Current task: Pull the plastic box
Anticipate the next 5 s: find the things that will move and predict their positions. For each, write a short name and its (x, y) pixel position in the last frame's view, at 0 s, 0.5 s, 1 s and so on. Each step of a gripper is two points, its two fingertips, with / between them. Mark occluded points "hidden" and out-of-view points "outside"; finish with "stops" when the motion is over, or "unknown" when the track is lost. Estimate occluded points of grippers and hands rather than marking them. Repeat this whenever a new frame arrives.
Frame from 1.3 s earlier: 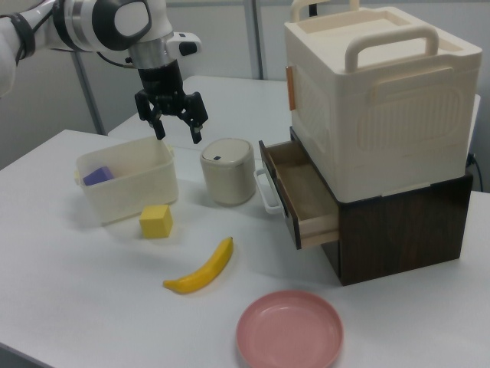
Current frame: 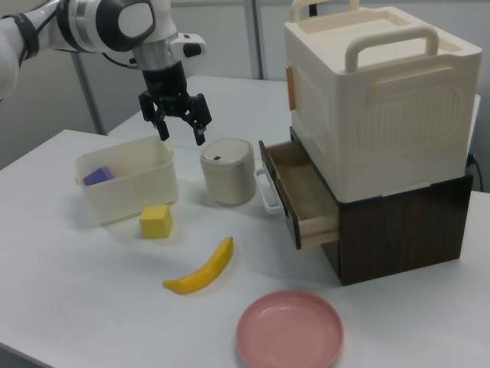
white plastic box: (127, 179) (127, 179) (127, 179) (127, 179) (127, 179) (127, 179) (127, 180) (127, 180) (130, 185) (132, 189) (132, 189)
purple block: (100, 182) (100, 182) (100, 182) (100, 182) (100, 182) (100, 182) (100, 182) (100, 182) (102, 187) (103, 192) (103, 192)
gripper: (202, 144)/(169, 140) (202, 144)/(169, 140) (200, 144)/(167, 140) (194, 152)/(160, 149) (169, 156)/(134, 160) (153, 160)/(120, 169) (142, 166)/(110, 176) (146, 184)/(114, 194) (149, 194)/(116, 203) (152, 182)/(118, 191) (169, 143)/(134, 145)

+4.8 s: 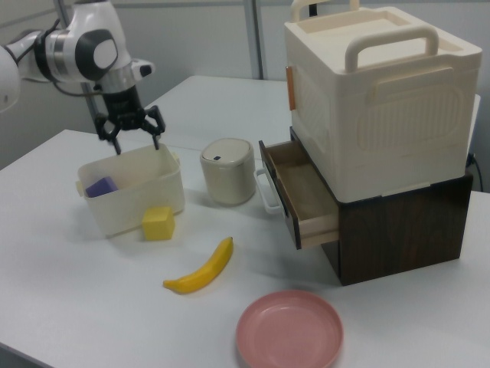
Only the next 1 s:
gripper: (156, 150)/(120, 155) (200, 140)/(166, 137) (200, 142)/(168, 136)

